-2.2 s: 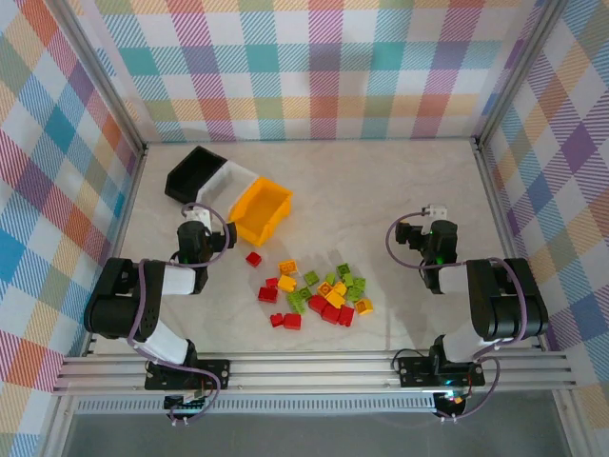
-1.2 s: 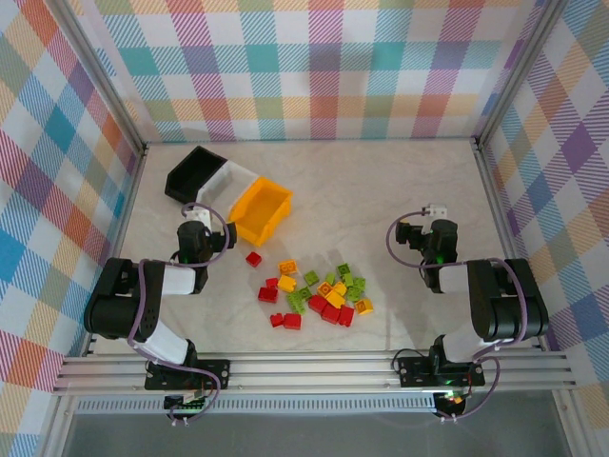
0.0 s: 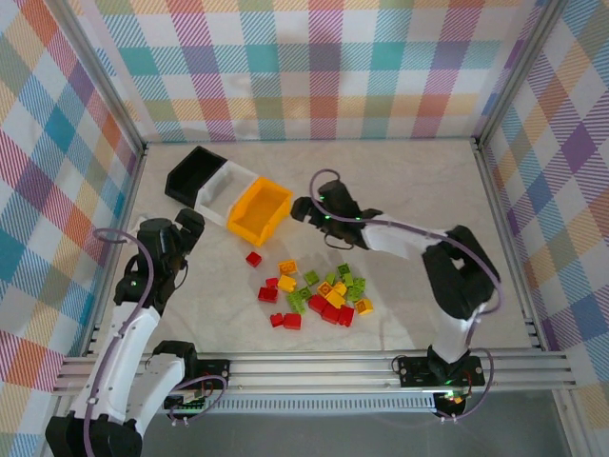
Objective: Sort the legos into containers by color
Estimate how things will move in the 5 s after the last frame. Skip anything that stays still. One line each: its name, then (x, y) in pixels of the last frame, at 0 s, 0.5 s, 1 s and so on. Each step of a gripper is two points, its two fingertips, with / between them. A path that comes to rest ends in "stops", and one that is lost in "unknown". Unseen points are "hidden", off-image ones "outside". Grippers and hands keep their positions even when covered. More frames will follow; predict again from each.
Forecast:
black, white and yellow three-bin container: (228, 195) (229, 196) (230, 202) (249, 206) (289, 209) (307, 218) stops
robot's left gripper: (175, 246)/(192, 217) (183, 255)/(200, 228) (184, 260)/(202, 233) (187, 261)/(204, 234) (193, 261)/(211, 235) (197, 264)/(217, 240) (206, 268)/(230, 246) (228, 277)/(253, 266) (233, 260)/(258, 256) (243, 256)/(263, 254) (250, 260)/(262, 258)
robot's right gripper: (299, 209)/(326, 221) (266, 209)/(287, 220) (280, 213)/(287, 217) (301, 208)/(305, 209) (356, 202)/(359, 203) (365, 214)/(369, 215) (361, 204)/(381, 209) (362, 254)/(382, 258) (365, 254)/(386, 258) (370, 249)/(390, 254) (373, 249)/(393, 254)

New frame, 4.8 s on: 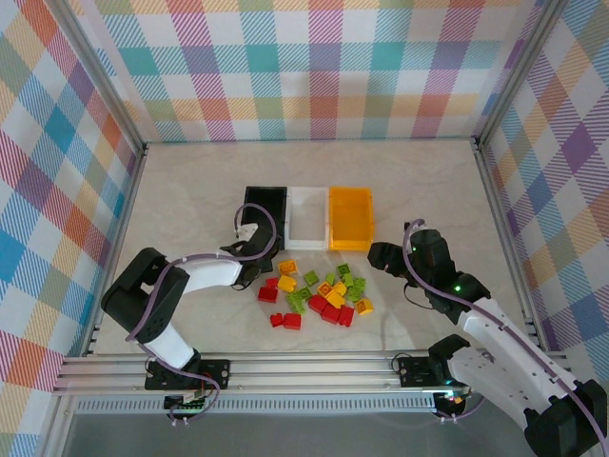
yellow lego brick: (324, 289) (324, 289) (324, 289) hidden hidden hidden hidden hidden hidden (302, 212) (302, 212)
robot's left gripper: (247, 259)/(261, 257) (252, 259)/(265, 257) (255, 216)/(267, 212) (258, 212)/(290, 204) (229, 271)/(261, 261) (214, 283)/(245, 271) (213, 283)/(244, 270) (212, 283)/(243, 270) (212, 285)/(243, 272) (234, 293)/(265, 287) (245, 296)/(277, 299)
robot's right gripper: (372, 249)/(393, 254) (374, 250)/(395, 255) (374, 256)/(395, 262) (366, 277)/(386, 282) (321, 292)/(342, 286) (314, 288)/(332, 281) (318, 286)/(331, 281) (319, 275)/(329, 272) (304, 213)/(320, 212) (314, 223)/(337, 222) (330, 240)/(352, 241)

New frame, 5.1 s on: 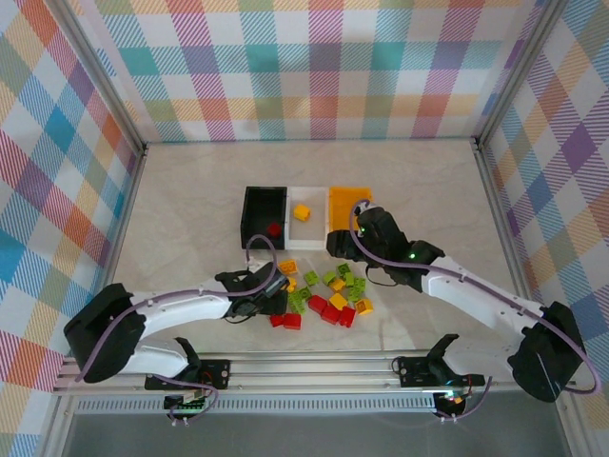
small green lego brick: (359, 284) (359, 284) (359, 284) (359, 284) (359, 284) (359, 284) hidden hidden hidden hidden (341, 221)
robot's left gripper: (246, 296)/(278, 300) (258, 293)/(279, 296) (250, 274)/(266, 275) (254, 212)/(269, 210) (254, 212)/(284, 208) (258, 250)/(292, 246) (243, 274)/(276, 268) (241, 279)/(274, 272) (239, 279)/(272, 272) stops
robot's right gripper: (331, 239)/(353, 240) (335, 240)/(358, 241) (341, 246)/(363, 248) (346, 251)/(368, 253) (350, 262)/(373, 264) (354, 277)/(374, 280) (360, 279)/(376, 282) (371, 271)/(391, 277) (369, 276)/(384, 279) (362, 251)/(372, 252) (339, 215)/(352, 217)

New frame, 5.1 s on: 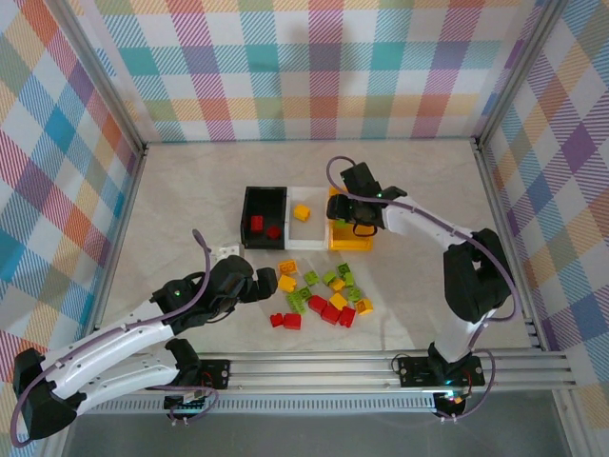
robot's left gripper: (236, 281)/(270, 276) (249, 287)/(279, 287) (254, 274)/(278, 272) (260, 275)/(276, 274) (259, 270)/(268, 270) (253, 216)/(263, 214) (254, 209)/(283, 203) (253, 270)/(286, 266) (238, 286)/(268, 276) (232, 293)/(261, 281) (229, 297)/(260, 286)
robot's right gripper: (333, 211)/(353, 214) (343, 232)/(365, 235) (344, 238)/(366, 241) (345, 238)/(368, 240) (348, 241)/(370, 243) (351, 258)/(373, 261) (354, 271)/(375, 275) (344, 276)/(361, 279) (342, 276)/(354, 278) (348, 271)/(355, 273) (349, 224)/(357, 226)

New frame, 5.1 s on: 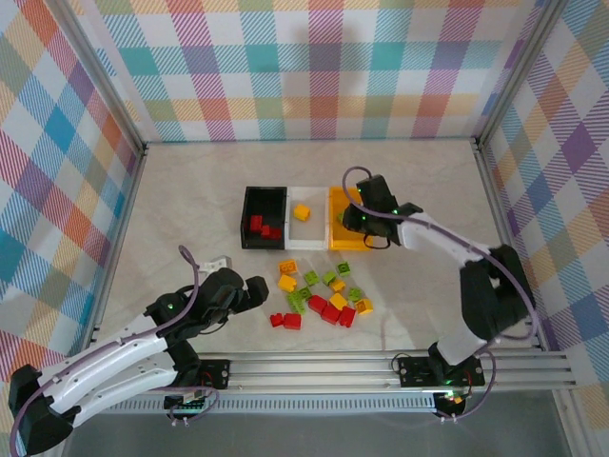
yellow lego brick: (286, 283) (286, 283) hidden hidden hidden hidden hidden hidden (304, 232) stops
robot's left gripper: (230, 296)/(261, 286) (241, 297)/(273, 292) (263, 288)/(295, 291) (272, 283)/(294, 288) (275, 279)/(289, 281) (291, 226)/(305, 226) (297, 210)/(320, 210) (296, 225)/(333, 228) (254, 280)/(288, 278) (251, 280)/(285, 277) (250, 281)/(283, 277)
robot's right gripper: (348, 218)/(356, 220) (342, 213)/(363, 217) (352, 261)/(373, 265) (358, 260)/(379, 264) (360, 260)/(381, 264) (362, 265)/(383, 270) (364, 269)/(385, 275) (364, 289)/(385, 295) (365, 308)/(386, 310) (371, 294)/(398, 299) (368, 295)/(393, 302)

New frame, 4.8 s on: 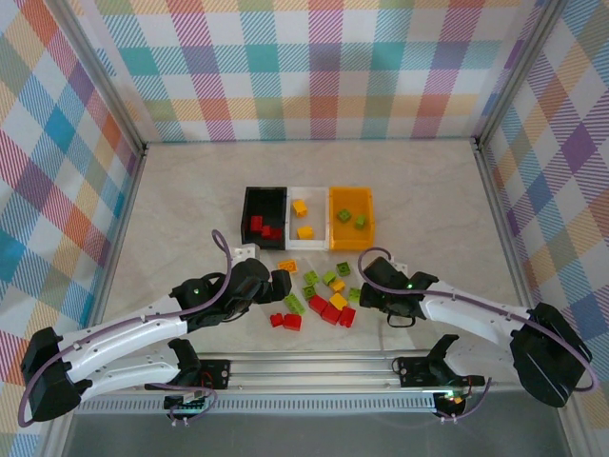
robot's left gripper: (250, 281)/(284, 277) (250, 281)/(283, 277) (247, 281)/(281, 277) (242, 282)/(277, 279) (244, 285)/(279, 284) (259, 302)/(290, 308) (257, 310)/(281, 313) (261, 312)/(282, 314) (242, 313)/(266, 312) (254, 315)/(274, 316) (255, 298)/(267, 298)
robot's right gripper: (368, 297)/(394, 302) (375, 298)/(392, 304) (373, 288)/(383, 290) (312, 233)/(322, 233) (295, 205)/(317, 205) (328, 257)/(350, 257) (346, 272)/(369, 275) (349, 272)/(371, 275) (351, 274)/(373, 277) stops

